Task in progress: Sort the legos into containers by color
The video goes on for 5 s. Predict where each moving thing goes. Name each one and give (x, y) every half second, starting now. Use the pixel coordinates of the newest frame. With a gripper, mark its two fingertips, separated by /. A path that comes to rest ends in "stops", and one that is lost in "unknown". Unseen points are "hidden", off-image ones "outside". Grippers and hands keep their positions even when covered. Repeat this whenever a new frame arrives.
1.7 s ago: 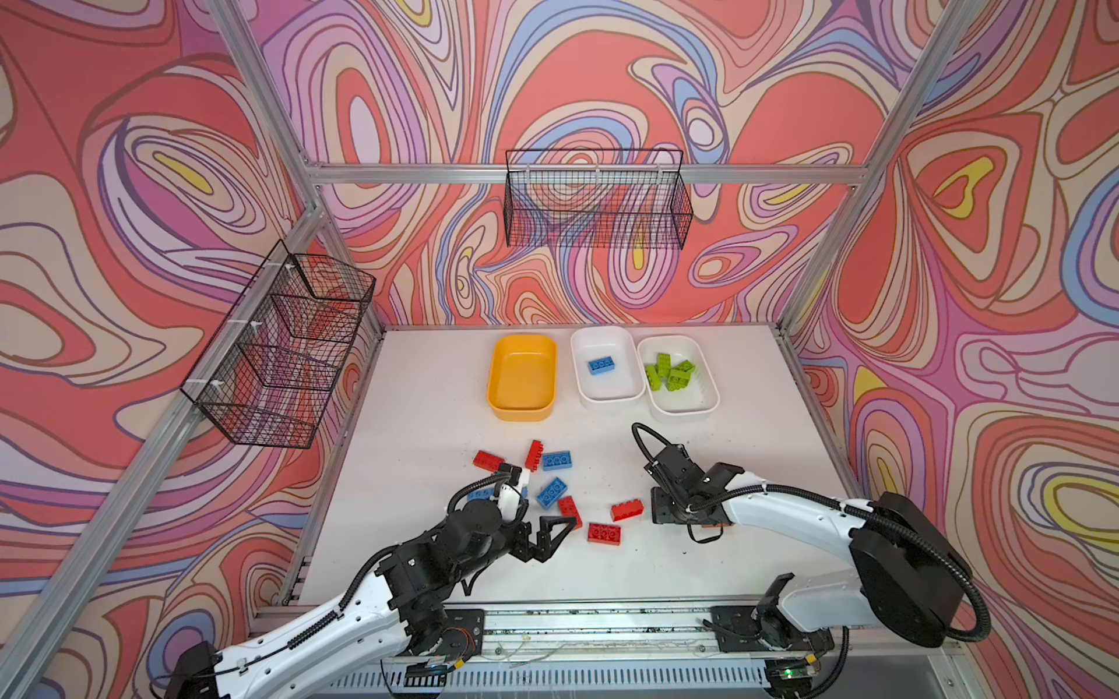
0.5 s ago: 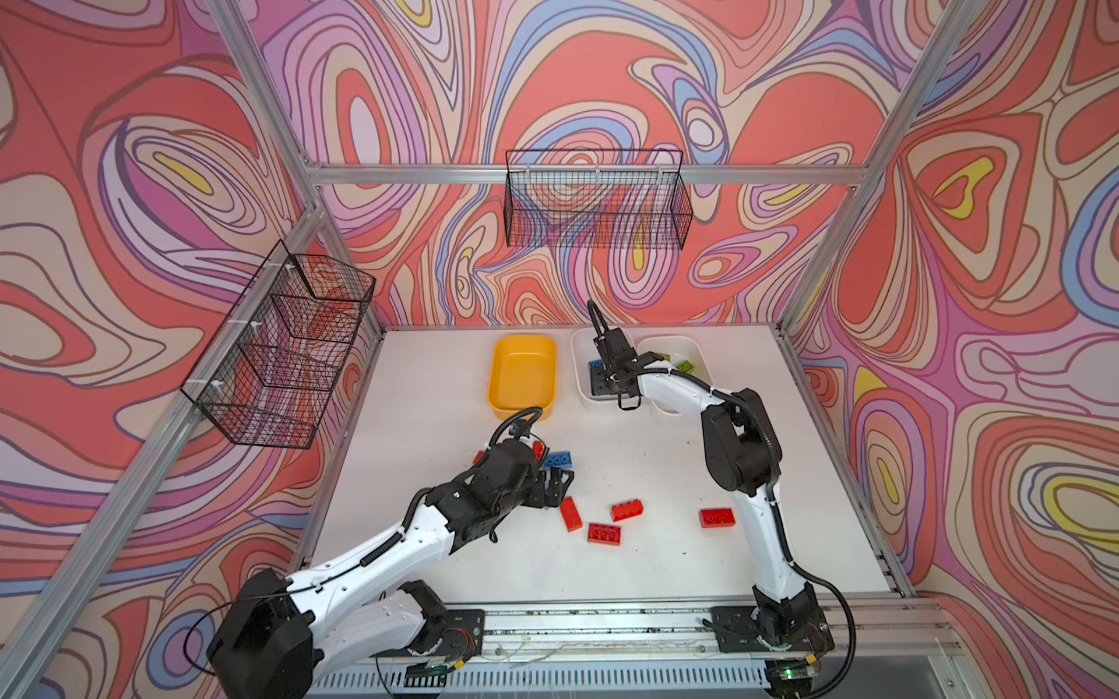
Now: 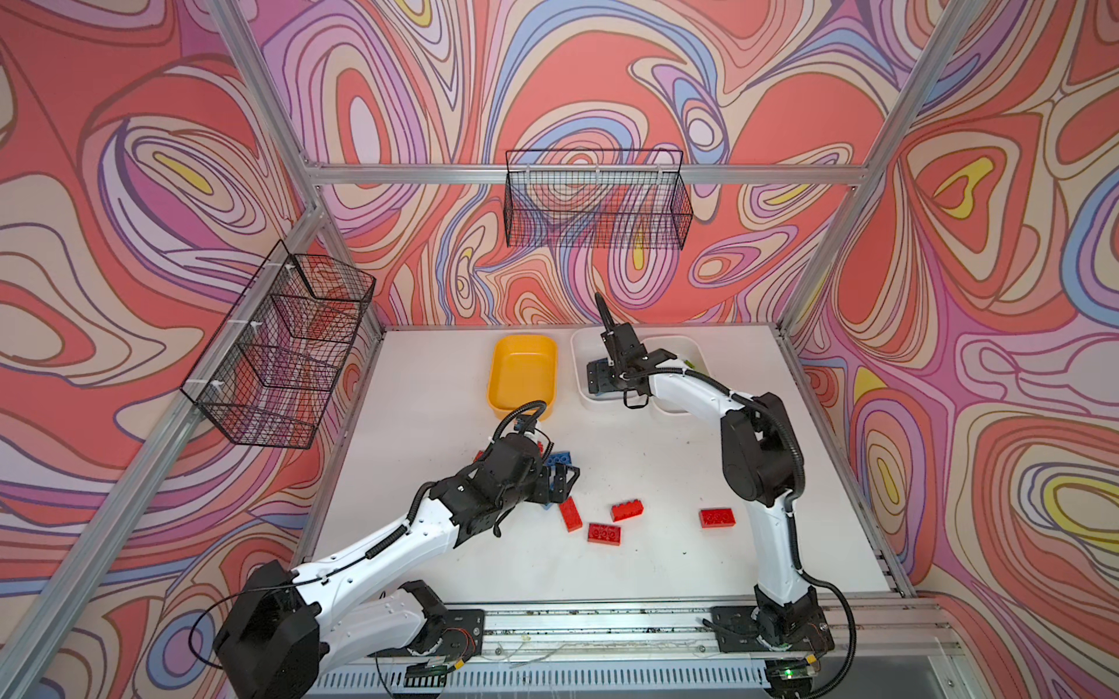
left gripper: (581, 470)/(565, 500) (586, 468)/(572, 495) (591, 467)/(580, 490) (585, 458)/(575, 480) (580, 452)/(571, 472) (576, 452)/(567, 470) (573, 454)/(563, 471) (573, 458)/(559, 472) (581, 445)/(567, 459) (603, 406)/(589, 420) (612, 371)/(599, 383)
right gripper: (587, 367)/(591, 391) (613, 398)/(616, 424) (638, 430)/(642, 456) (641, 433)/(646, 461) (642, 433)/(647, 461) (640, 434)/(645, 461) (639, 436)/(645, 463) (643, 437)/(650, 465) (646, 437)/(654, 465) stops

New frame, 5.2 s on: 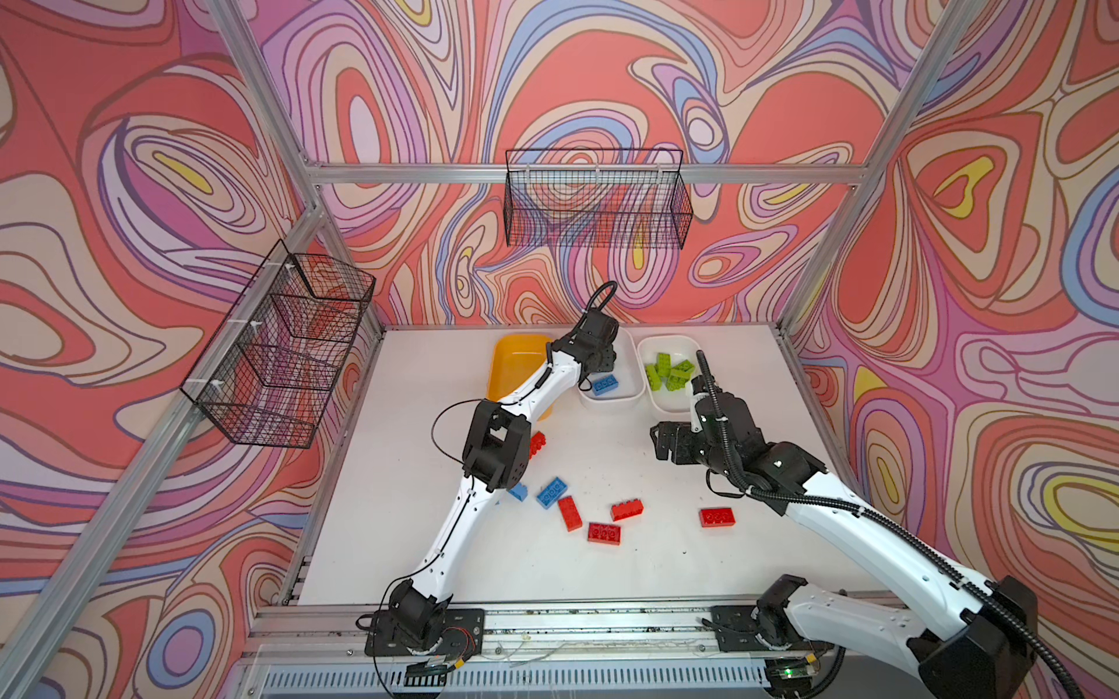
blue lego brick: (512, 488) (512, 488) (512, 488) hidden hidden hidden (518, 489) (563, 438) (604, 393) (615, 389) (621, 390)
left gripper: (612, 358)/(598, 370) (619, 351)/(598, 367) (586, 386)/(575, 412) (542, 475)/(526, 499) (544, 484)/(525, 507) (537, 481)/(518, 502) (539, 477)/(519, 493) (577, 428)/(561, 443) (615, 382)/(601, 395) (626, 375)/(608, 389) (601, 383)/(586, 402)
right gripper: (650, 428)/(656, 456) (645, 421)/(650, 449) (649, 419)/(657, 449) (637, 435)/(648, 463) stops

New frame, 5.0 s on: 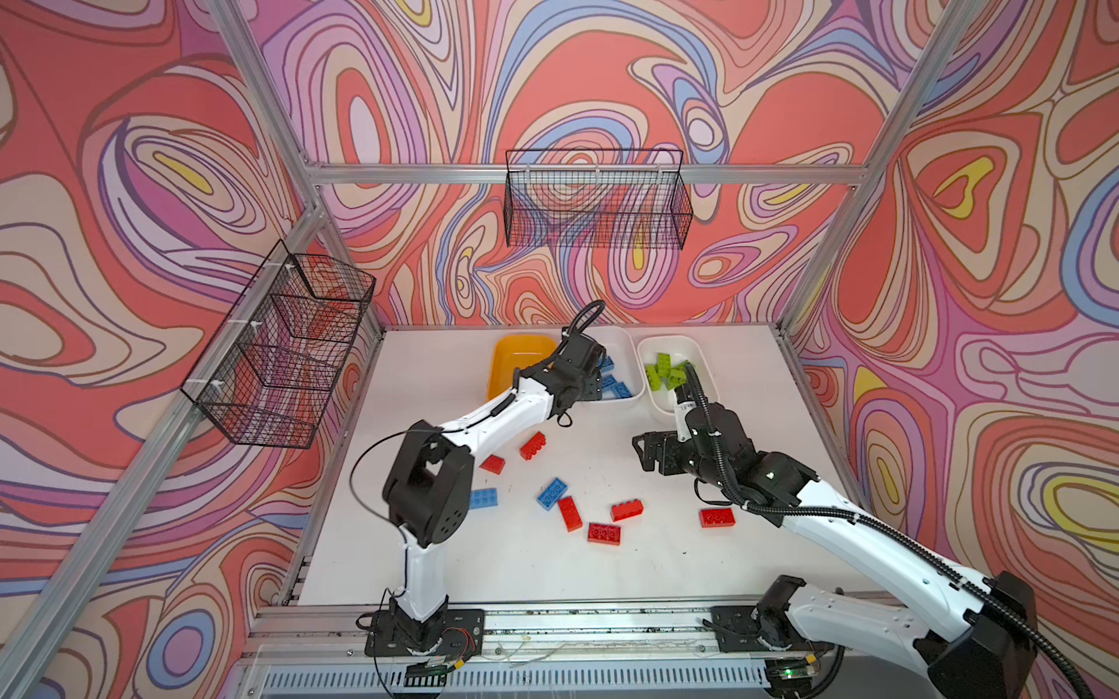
left gripper: (601, 383)/(586, 402) (523, 484)/(507, 503) (514, 495)/(498, 512) (510, 493)/(493, 510) (510, 491)/(493, 507) (519, 482)/(502, 496) (527, 474)/(509, 488) (534, 466)/(517, 480) (540, 466)/(522, 480) (549, 467)/(530, 480) (554, 467)/(529, 479)

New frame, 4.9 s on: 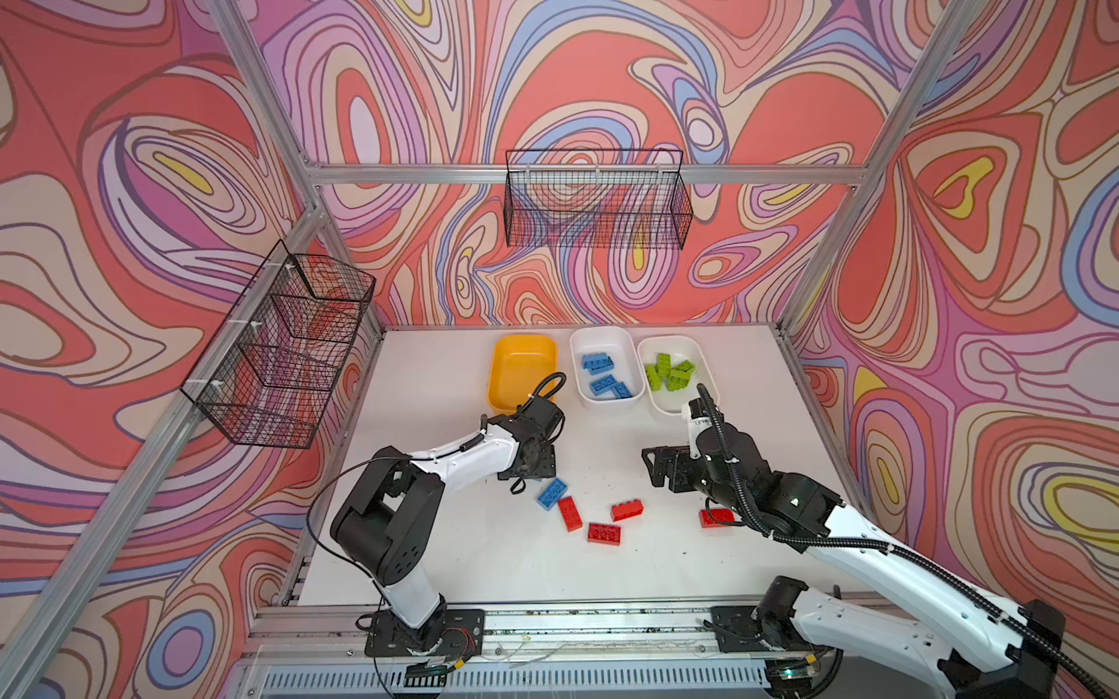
blue lego brick: hidden hidden (537, 470) (543, 469) (550, 468) hidden hidden hidden (559, 438) (598, 385) (603, 391)
left gripper: (554, 467)/(532, 479) (552, 469)/(516, 483) (553, 464)/(511, 479) (559, 458)/(519, 471) (565, 459)/(525, 472) (569, 467)/(529, 481) (571, 465)/(533, 477) (565, 456)/(534, 467) (573, 429)/(549, 439) (608, 373)/(591, 382) (619, 372)/(588, 384)
right gripper: (642, 453)/(654, 484) (633, 450)/(644, 481) (627, 447)/(637, 478) (624, 447)/(634, 477) (624, 446)/(634, 476) (623, 446)/(635, 476) (624, 445)/(637, 475) (625, 443)/(637, 474) (626, 441)/(638, 472) (629, 436)/(638, 466) (631, 431)/(638, 462)

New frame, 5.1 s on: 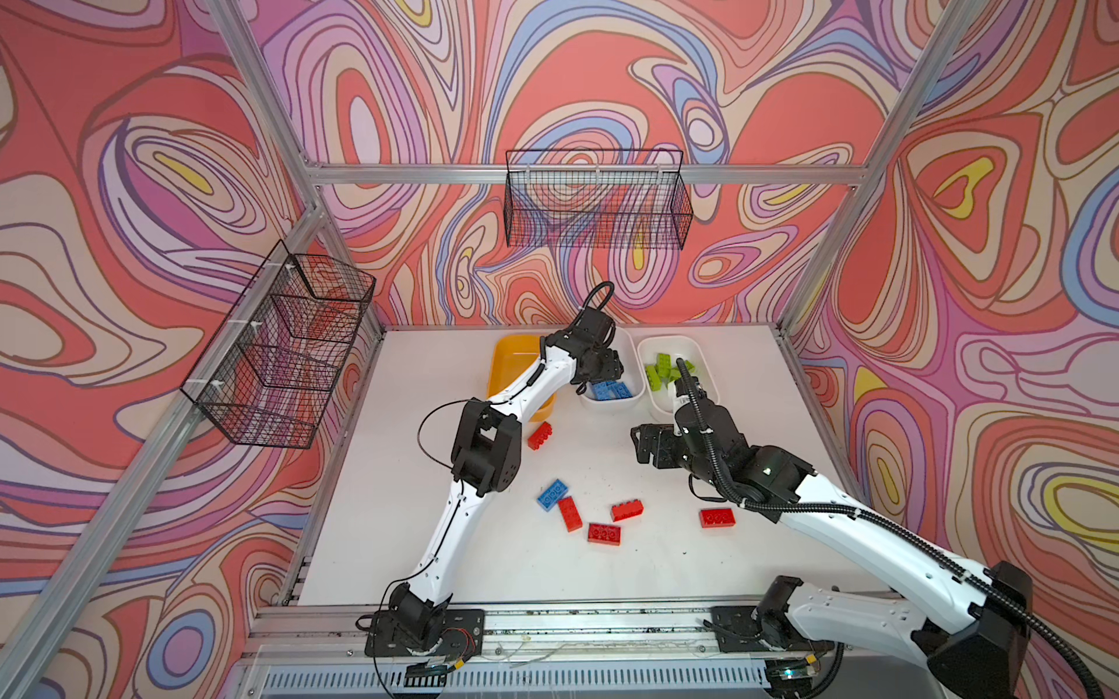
blue lego brick: (551, 493) (551, 493) (551, 493) hidden hidden hidden hidden (600, 372) stops
left gripper: (621, 372)/(587, 384) (577, 404)/(559, 425) (525, 466)/(515, 493) (497, 498)/(490, 528) (493, 503)/(486, 533) (501, 494)/(493, 523) (515, 475)/(505, 504) (546, 440)/(536, 465) (564, 422)/(551, 442) (561, 425)/(543, 443) (557, 436)/(537, 449)
right gripper: (631, 430)/(638, 461) (614, 439)/(622, 468) (571, 480)/(584, 505) (543, 498)/(558, 521) (538, 494)/(553, 515) (552, 451)/(563, 470) (573, 378)/(579, 399) (584, 361)/(589, 383) (598, 350)/(602, 374) (627, 379)/(633, 404) (635, 390)/(644, 418)

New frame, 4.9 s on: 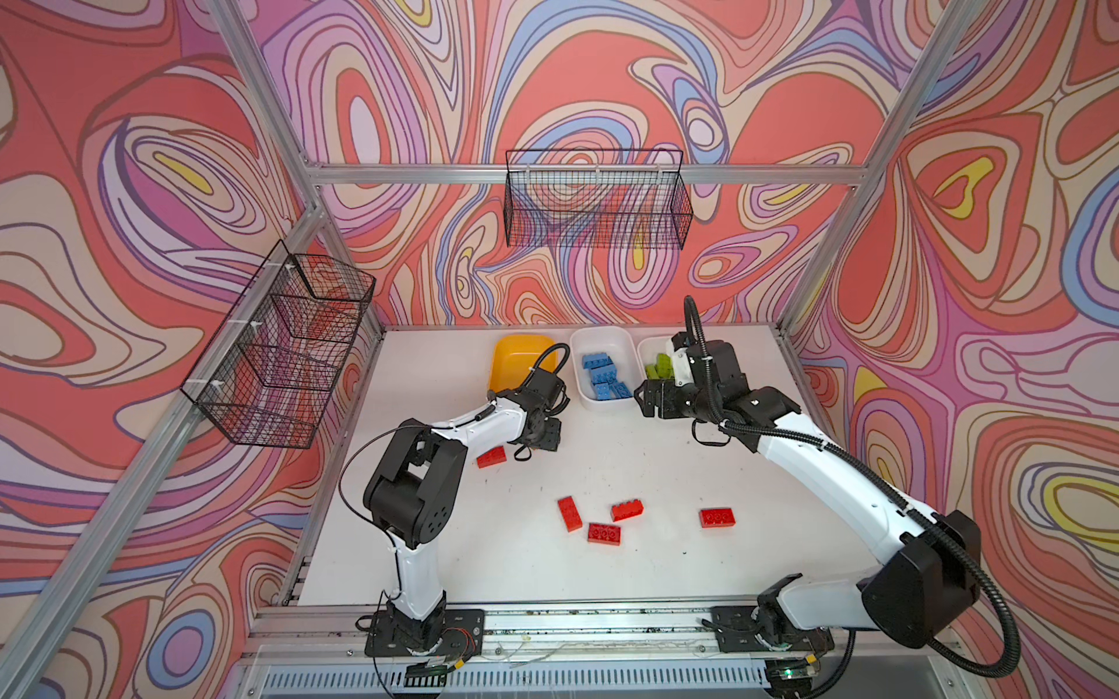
yellow plastic container: (523, 376) (523, 376) (523, 376) (523, 376) (523, 376) (523, 376) (534, 390) stops
left gripper: (558, 435)/(537, 449) (556, 439)/(537, 449) (556, 437)/(537, 449) (556, 399)/(538, 411) (551, 384)/(531, 394) (546, 389)/(514, 399) (560, 413)/(525, 425) (536, 436)/(508, 452) (520, 456)/(491, 470) (511, 454)/(478, 468) (506, 455)/(476, 468)
right gripper: (635, 388)/(643, 416) (636, 398)/(647, 425) (643, 402)/(654, 428) (645, 400)/(656, 428) (641, 401)/(651, 428) (637, 402)/(647, 428) (645, 403)/(657, 431) (653, 413)/(666, 441) stops

